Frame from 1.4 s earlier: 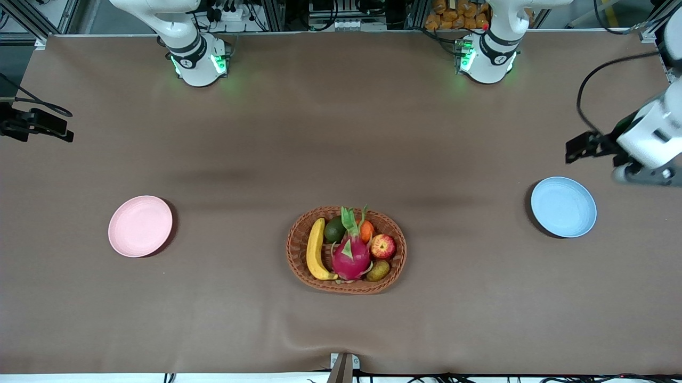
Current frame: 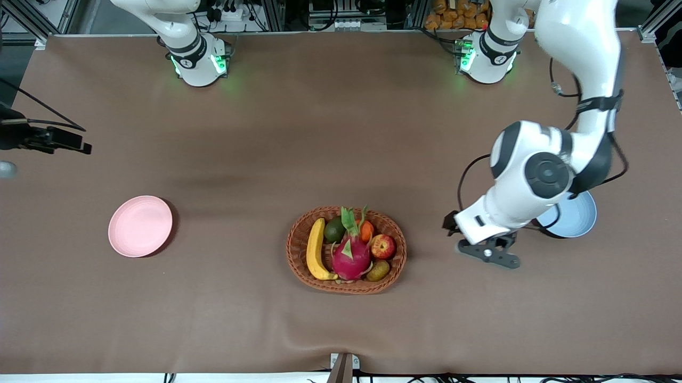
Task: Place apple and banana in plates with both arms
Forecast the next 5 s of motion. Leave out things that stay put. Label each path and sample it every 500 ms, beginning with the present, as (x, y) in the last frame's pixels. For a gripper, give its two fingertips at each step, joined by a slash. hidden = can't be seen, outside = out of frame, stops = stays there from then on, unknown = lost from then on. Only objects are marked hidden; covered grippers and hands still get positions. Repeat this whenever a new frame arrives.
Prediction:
red apple: (383, 247) (383, 247) (383, 247) (383, 247) (383, 247) (383, 247) (383, 247) (384, 248) (434, 247) (483, 246) (524, 238)
robot's left gripper: (450, 234)/(484, 245) (403, 241)/(433, 257) (389, 244)/(415, 264) (381, 239)/(405, 259) (371, 234)/(393, 254) (371, 234)/(393, 254) (375, 235)/(396, 255) (376, 239)/(392, 254) (397, 236)/(416, 252) (474, 240)/(498, 251) (543, 238)/(567, 241)
robot's right gripper: (57, 150)/(90, 150) (119, 182)/(151, 178) (153, 197)/(181, 193) (165, 206)/(194, 201) (164, 206)/(192, 202) (164, 206)/(193, 202) (167, 206)/(196, 201) (171, 208)/(200, 202) (210, 220)/(241, 208) (230, 238)/(261, 225) (259, 239)/(290, 234)

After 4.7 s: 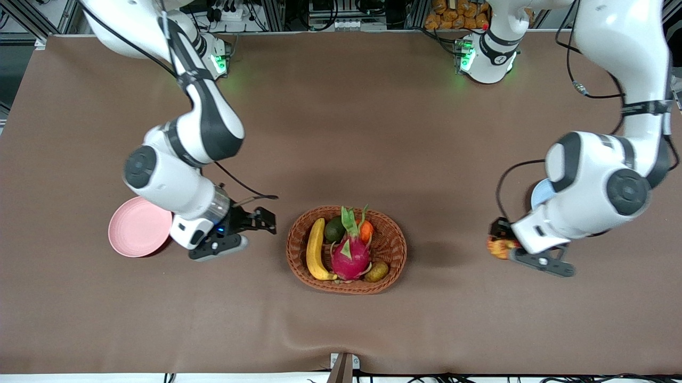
red apple: (501, 246) (538, 234) (564, 219) (566, 206) (571, 201) stops
robot's left gripper: (496, 239)/(520, 247) (566, 237)/(591, 239) (556, 217)/(578, 218) (556, 204)/(578, 204) (564, 199)/(586, 199) (561, 199)/(585, 199) (562, 201)/(592, 201) (581, 213)/(616, 215) (593, 217)/(631, 220) (584, 209)/(624, 214) (585, 189)/(629, 192)
robot's right gripper: (244, 241)/(275, 232) (262, 242)/(293, 238) (277, 246)/(303, 243) (291, 249)/(317, 246) (298, 247)/(324, 244) (298, 250)/(323, 248) (301, 250)/(321, 249) (303, 252)/(322, 251) (305, 252)/(323, 251) (309, 253)/(321, 252) (303, 259)/(315, 258)

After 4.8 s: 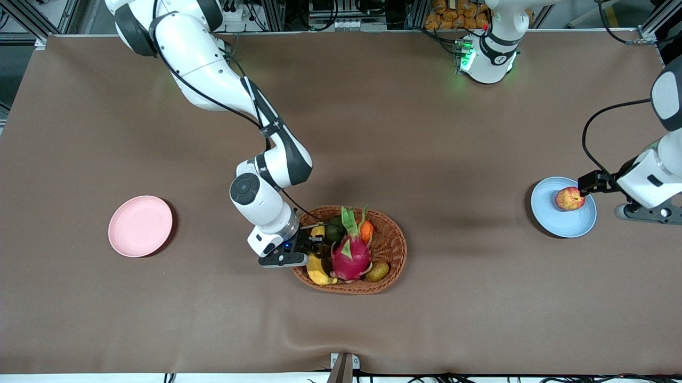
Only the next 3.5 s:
yellow banana: (317, 257) (288, 266) (210, 268) (152, 241) (147, 227) (139, 230) stops
robot's left gripper: (583, 194)/(626, 197) (593, 177)/(636, 179) (607, 116)/(653, 117) (593, 129)/(638, 129) (604, 138)/(649, 138) stops
robot's right gripper: (307, 257)/(319, 256) (281, 265)/(294, 265) (198, 270)/(211, 269) (142, 242)/(154, 241) (138, 224)/(148, 225) (118, 218)/(144, 216) (79, 200)/(113, 199) (43, 152)/(84, 148)

